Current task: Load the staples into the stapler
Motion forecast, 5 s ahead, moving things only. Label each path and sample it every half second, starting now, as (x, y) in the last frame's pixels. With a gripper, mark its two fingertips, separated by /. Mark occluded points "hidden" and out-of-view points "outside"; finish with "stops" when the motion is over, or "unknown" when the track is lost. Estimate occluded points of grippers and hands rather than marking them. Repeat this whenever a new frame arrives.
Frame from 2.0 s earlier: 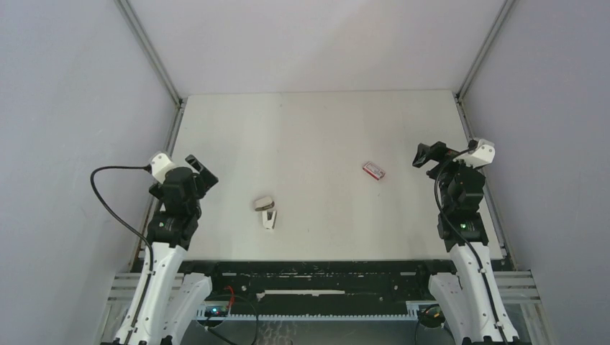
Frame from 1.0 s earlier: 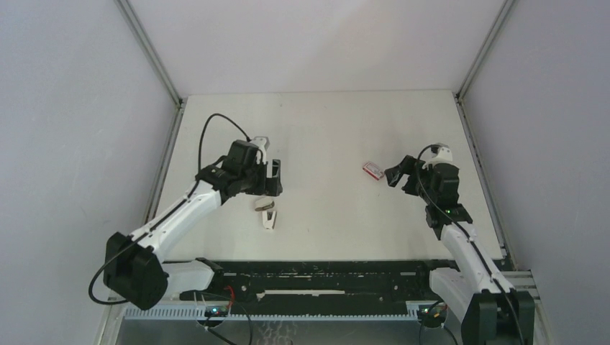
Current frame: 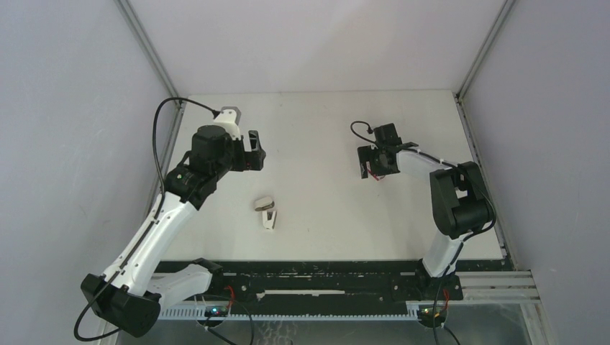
red and white staple box: (376, 172) (376, 172) (375, 173) (370, 172) (370, 172) (371, 172) (369, 173) (350, 181) (318, 201) stops
robot's left gripper: (237, 152)/(264, 153) (235, 151)/(262, 152) (235, 151)/(262, 152) (235, 151)/(262, 152) (235, 151)/(262, 152) (235, 151)/(262, 152) (235, 151)/(262, 152) (235, 151)/(262, 152) (247, 165)/(272, 164) (252, 182)/(274, 179) (247, 184)/(268, 182)
robot's right gripper: (364, 175)/(384, 172) (364, 166)/(386, 162) (362, 171)/(384, 168) (357, 179)/(377, 175) (360, 180)/(378, 177) (366, 180)/(380, 178) (366, 179)/(377, 178) (348, 188)/(357, 184) (325, 212)/(341, 198) stops

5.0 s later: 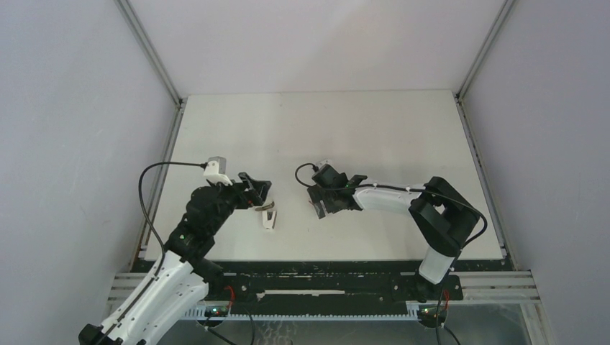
robot's left gripper: (248, 184)/(269, 182) (275, 184)/(295, 190) (304, 177)/(321, 190) (313, 187)/(325, 202) (311, 190)/(319, 200) (313, 192)/(319, 200) (314, 194)/(319, 200) (314, 194)/(318, 199) (315, 194)/(318, 199) (315, 194)/(319, 199) (306, 181)/(320, 197)
robot's right gripper: (322, 210)/(343, 201) (345, 187)/(368, 183) (350, 180)/(367, 178) (344, 186)/(350, 187) (338, 183)/(342, 184) (335, 186)/(338, 187) (335, 188)/(337, 189) (337, 187)/(339, 188) (336, 189)/(338, 190) (335, 191)/(336, 191) (337, 196)/(337, 196)

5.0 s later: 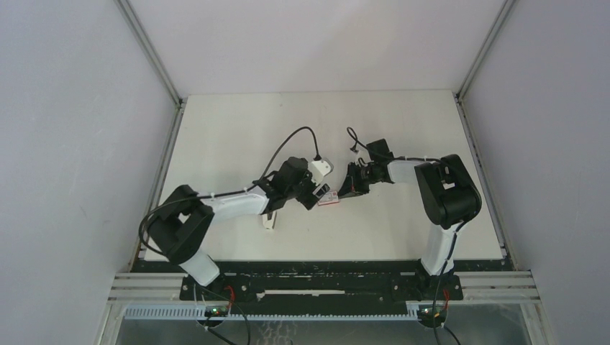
red and white staple box: (328, 198) (326, 201) (324, 205) (322, 208) (323, 207) (323, 207) (321, 205) (318, 202) (315, 200) stops
inner tray of staples: hidden hidden hidden hidden hidden (329, 203) (331, 201) (336, 197) (341, 195) stops
robot's left gripper: (306, 180)/(320, 197) (304, 187)/(320, 206) (307, 197)/(321, 216) (313, 203)/(322, 216) (315, 205)/(320, 214) (315, 205)/(320, 214) (313, 203)/(318, 211) (310, 199)/(315, 206) (300, 189)/(314, 205) (266, 193)/(284, 193) (245, 210)/(270, 205)
robot's right gripper: (337, 196)/(337, 196) (327, 204)/(328, 204) (328, 204)/(329, 204) (329, 204)/(329, 204) (331, 202)/(331, 202) (335, 201)/(336, 201) (341, 197)/(342, 197) (349, 194)/(349, 194) (352, 190)/(360, 192) (359, 182)/(370, 183) (358, 181)/(371, 182)

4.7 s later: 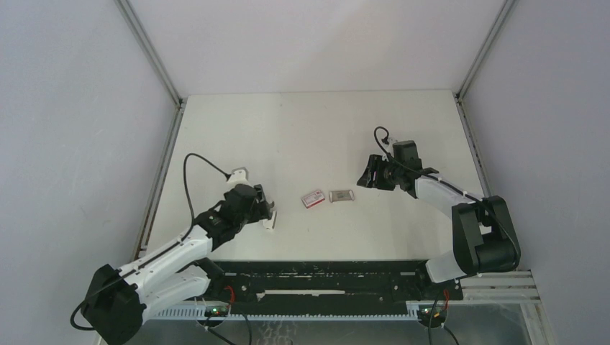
beige mini stapler: (264, 203) hidden hidden (264, 203) (267, 204) (272, 204) (276, 205) (278, 206) (281, 206) (283, 205) (298, 209)
white stapler piece with dark slot: (269, 219) (269, 219) (269, 219) (269, 219) (269, 220) (269, 221) (269, 228) (268, 238) stops
robot's left gripper: (250, 209)/(268, 205) (247, 207)/(272, 202) (252, 199)/(276, 195) (252, 202)/(272, 198) (255, 199)/(271, 195) (255, 200)/(270, 195) (269, 201)/(281, 198) (279, 198)/(282, 197) (275, 206)/(288, 207) (281, 203)/(282, 204) (309, 209)/(311, 211)
robot's right gripper: (359, 182)/(371, 184) (358, 180)/(371, 182) (358, 180)/(370, 182) (358, 180)/(370, 182) (359, 179)/(371, 181) (350, 180)/(362, 180) (315, 193)/(325, 189) (298, 193)/(307, 192) (299, 196)/(309, 196) (304, 193)/(315, 192) (332, 195)/(341, 195)

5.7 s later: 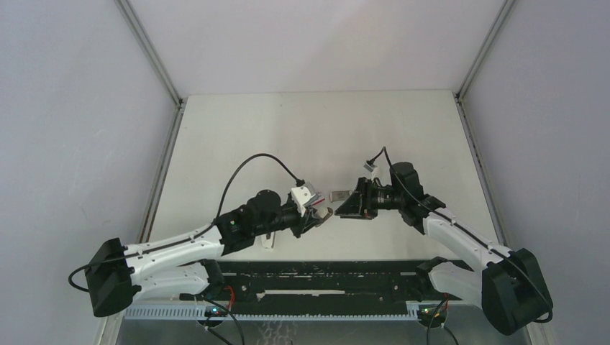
beige mini stapler: (322, 214) (322, 215) (321, 215) (324, 209) (330, 198) (333, 194) (332, 193) (330, 192) (327, 188) (327, 175) (323, 173)
robot's left gripper: (321, 215)/(323, 218) (323, 216)/(324, 220) (323, 216)/(325, 219) (317, 205)/(330, 225) (315, 180)/(338, 189) (311, 190)/(332, 191) (312, 188)/(326, 187) (303, 195)/(314, 193) (285, 190)/(303, 188) (264, 200)/(283, 196) (260, 209)/(279, 205)
robot's right gripper: (335, 212)/(340, 215) (332, 214)/(335, 216) (330, 215)/(332, 216) (329, 213)/(330, 213) (332, 198)/(332, 198) (334, 194)/(335, 194) (338, 194)/(339, 194) (343, 193)/(344, 193) (346, 186)/(347, 186) (341, 173)/(341, 173) (337, 171)/(338, 172)

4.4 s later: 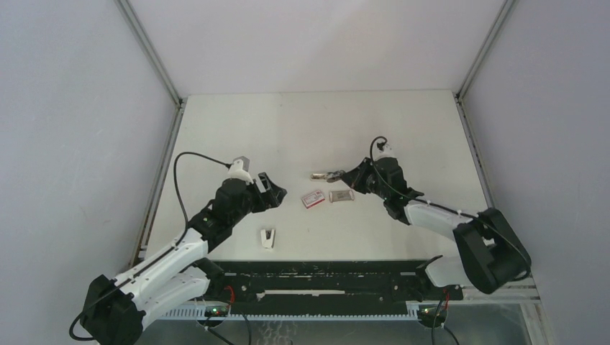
beige mini stapler: (328, 175) (323, 173) (326, 173) (336, 172) (343, 172) stops
white stapler piece with dark slot: (268, 238) (268, 238) (268, 238) (268, 238) (268, 238) (268, 238) hidden hidden (316, 220) stops
robot's left gripper: (265, 194)/(284, 190) (261, 208)/(280, 204) (256, 219)/(276, 213) (255, 231)/(276, 225) (254, 235)/(276, 231) (263, 239)/(274, 238) (286, 226)/(292, 229) (314, 216)/(319, 223) stops
robot's right gripper: (342, 176)/(343, 176) (336, 170)/(337, 170) (338, 171)/(346, 175) (352, 174)/(355, 176) (355, 174)/(362, 179) (359, 170)/(367, 175) (348, 189)/(358, 190) (330, 223)/(338, 217) (324, 223)/(331, 218) (321, 223)/(326, 220) (321, 222)/(322, 221)

